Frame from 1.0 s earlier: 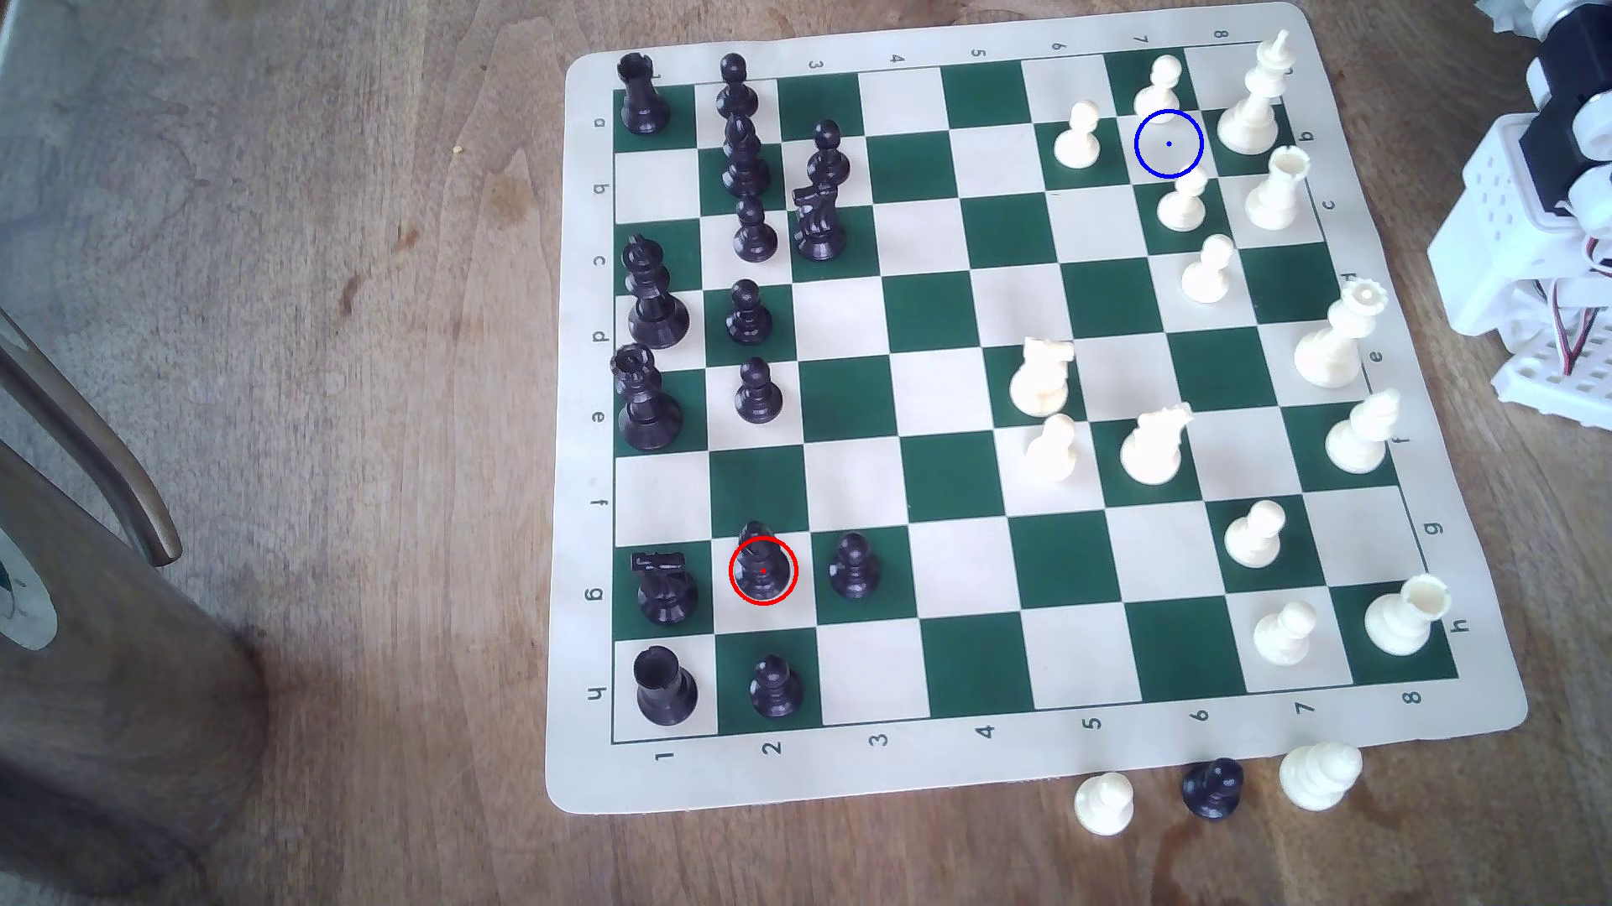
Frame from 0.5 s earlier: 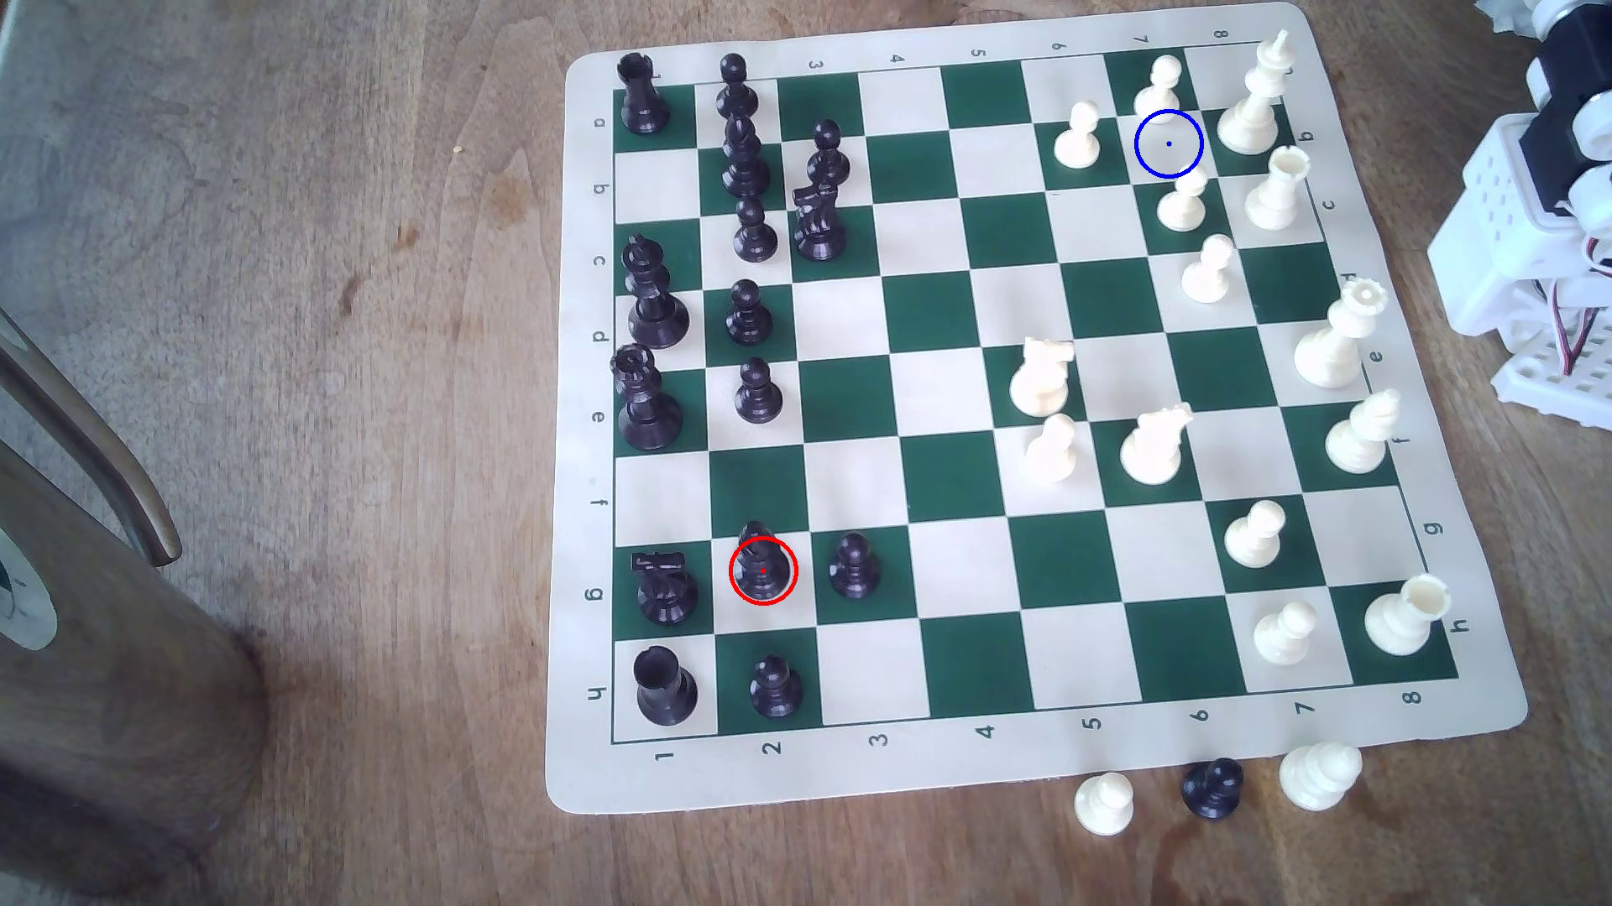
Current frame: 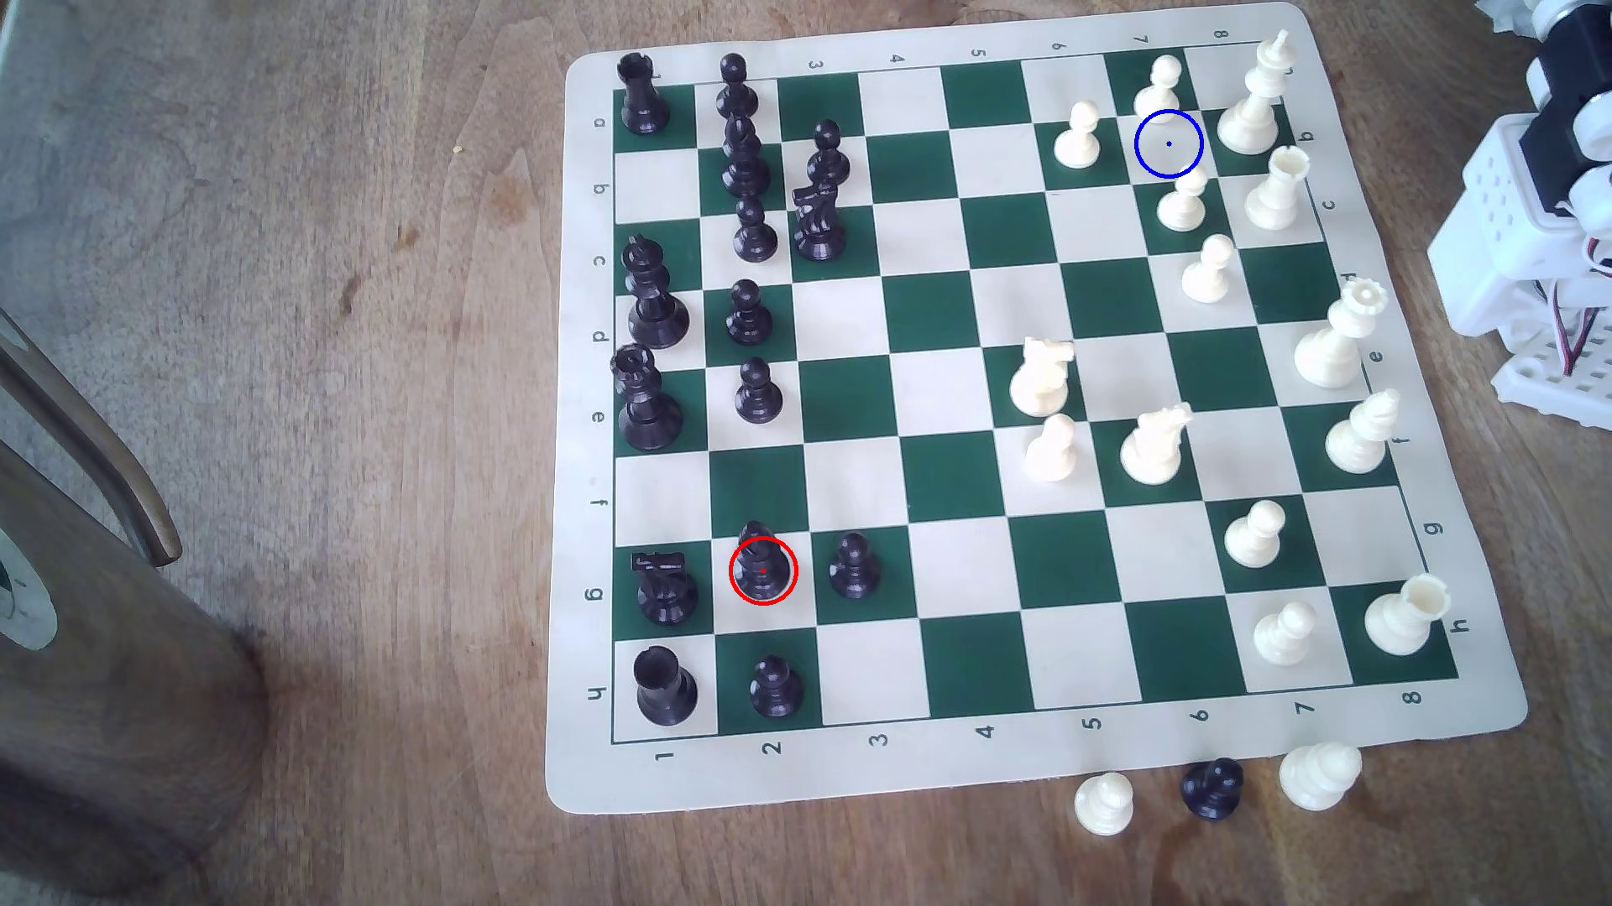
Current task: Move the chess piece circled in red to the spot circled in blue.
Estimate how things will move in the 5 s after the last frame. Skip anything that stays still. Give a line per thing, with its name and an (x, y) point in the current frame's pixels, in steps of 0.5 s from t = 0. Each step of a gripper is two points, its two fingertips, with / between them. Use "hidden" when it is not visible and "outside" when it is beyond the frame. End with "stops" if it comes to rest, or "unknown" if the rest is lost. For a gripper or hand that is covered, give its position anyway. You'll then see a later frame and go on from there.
gripper: outside outside (1031, 225)/(1028, 218) (952, 414)/(929, 364) (800, 472)/(796, 430) (775, 512)/(772, 464) (766, 544)/(763, 496) (758, 561)/(755, 518) (758, 554)/(756, 514) (735, 555)/(734, 522) (738, 556)/(737, 538)

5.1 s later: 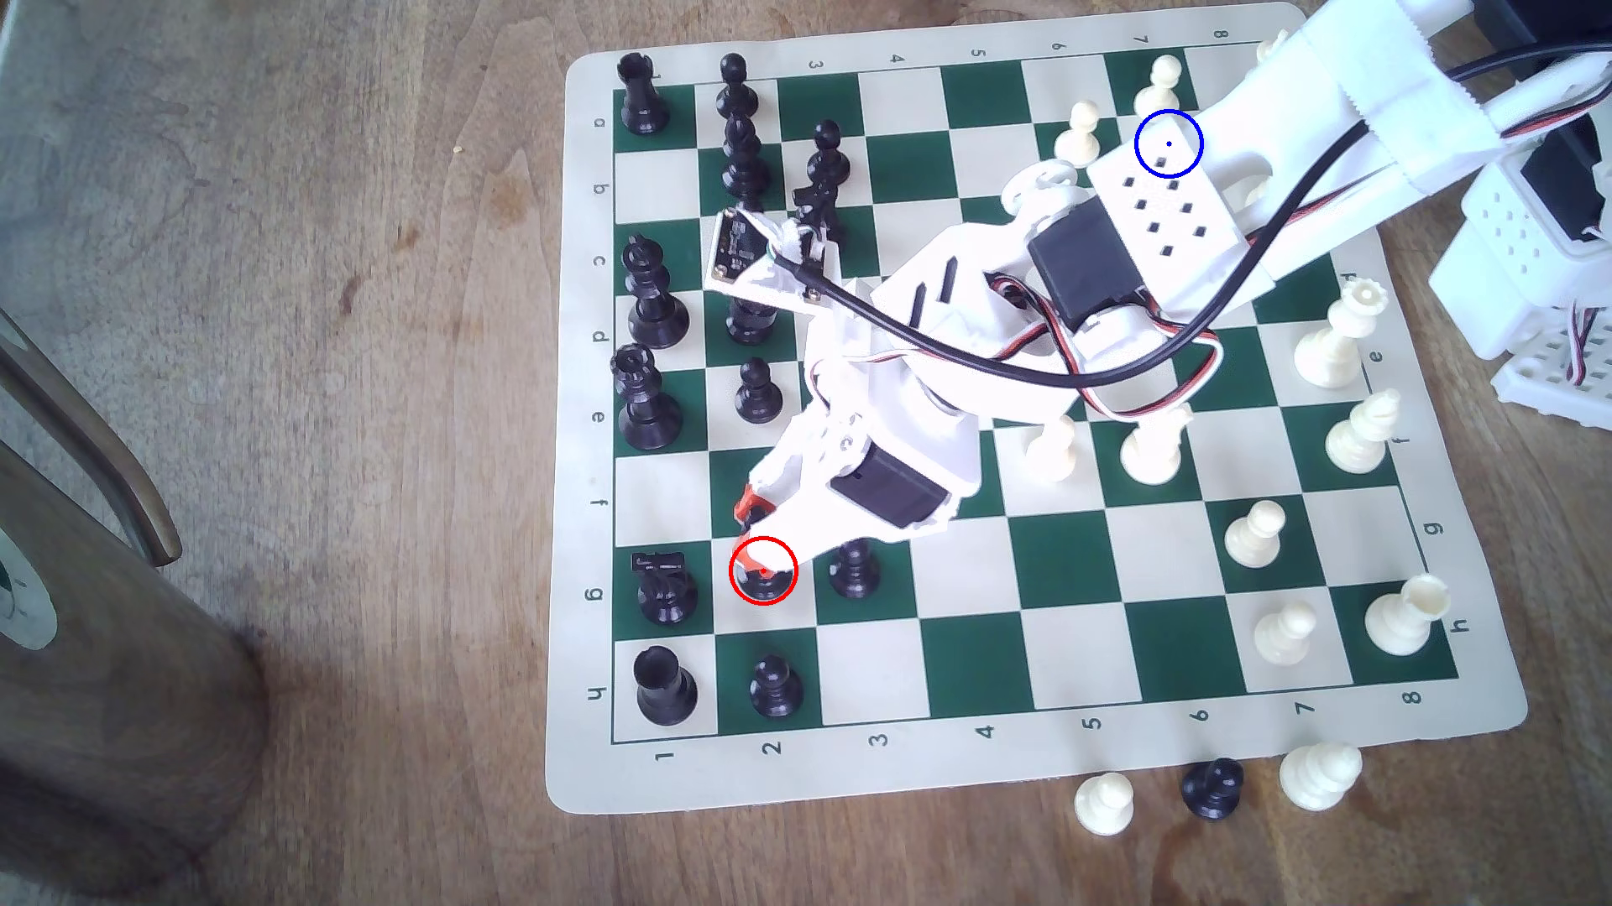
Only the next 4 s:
black chess bishop: (761, 561) (689, 389) (851, 58) (1080, 59) (1152, 96) (1175, 110) (1170, 126) (1161, 130) (1151, 138)
gripper: (740, 561)/(739, 544) (696, 465)/(696, 449) (865, 13)/outside (1069, 23)/(1076, 11) (1130, 64)/(1138, 53) (1158, 82)/(1168, 71) (1147, 94)/(1157, 83) (1142, 99)/(1151, 88) (1135, 94)/(1154, 70)

